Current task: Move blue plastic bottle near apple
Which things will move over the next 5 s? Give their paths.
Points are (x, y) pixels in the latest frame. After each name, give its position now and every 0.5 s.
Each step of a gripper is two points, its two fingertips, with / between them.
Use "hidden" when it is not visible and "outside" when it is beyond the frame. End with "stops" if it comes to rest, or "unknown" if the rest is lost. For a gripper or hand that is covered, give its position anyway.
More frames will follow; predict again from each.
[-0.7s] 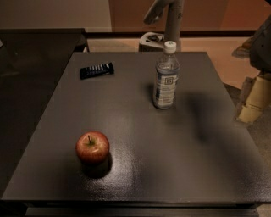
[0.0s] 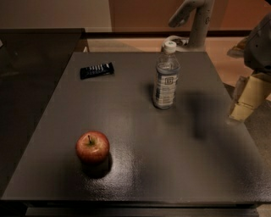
clear plastic bottle with blue label: (166, 78) (166, 78) (166, 78) (166, 78) (166, 78) (166, 77) (166, 77) (166, 81) (157, 92) (144, 105) (136, 112)
robot gripper: (230, 122)/(229, 53) (210, 113)/(215, 52) (190, 104)/(201, 50) (177, 98)/(189, 52) (166, 93)/(174, 59) (160, 86)/(167, 66) (160, 85)/(167, 66) (162, 91)/(169, 68) (154, 104)/(160, 77) (142, 119)/(147, 88) (135, 127)/(139, 95)

